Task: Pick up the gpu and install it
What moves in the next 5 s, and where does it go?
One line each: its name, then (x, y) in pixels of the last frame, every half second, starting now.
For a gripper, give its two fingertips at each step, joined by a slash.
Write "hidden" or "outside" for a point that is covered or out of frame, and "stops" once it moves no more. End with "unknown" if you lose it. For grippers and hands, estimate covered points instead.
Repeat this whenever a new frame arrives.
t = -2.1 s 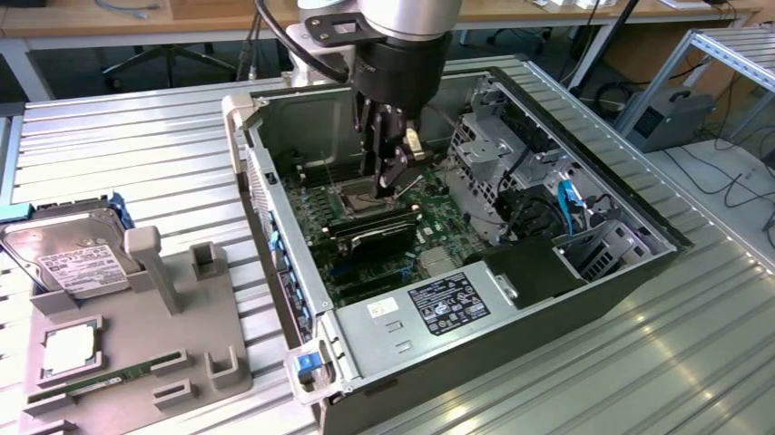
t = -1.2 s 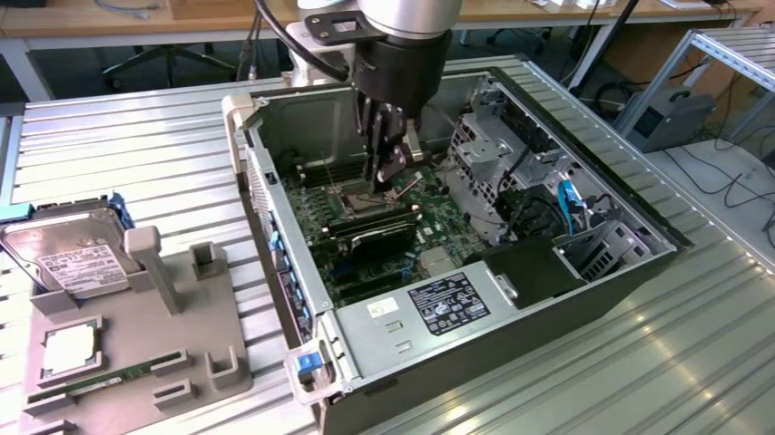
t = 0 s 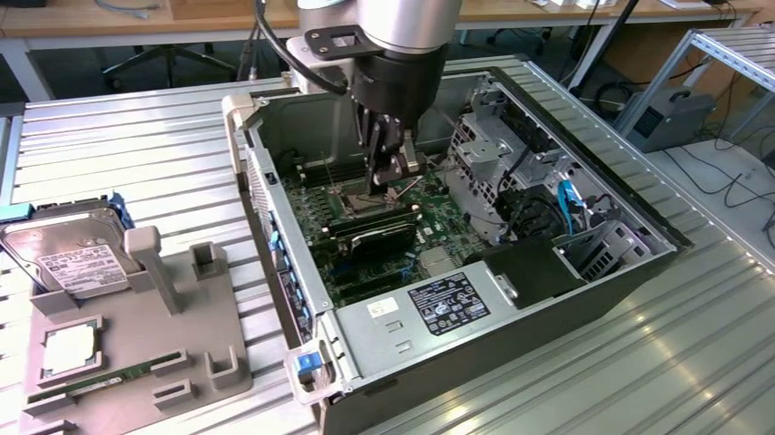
gripper: (374, 190)/(374, 190) (373, 198)/(373, 199) (371, 207)/(371, 208) (370, 213)/(370, 213) (369, 218)/(369, 218) (367, 215)/(367, 216) (364, 222)/(365, 222) stops

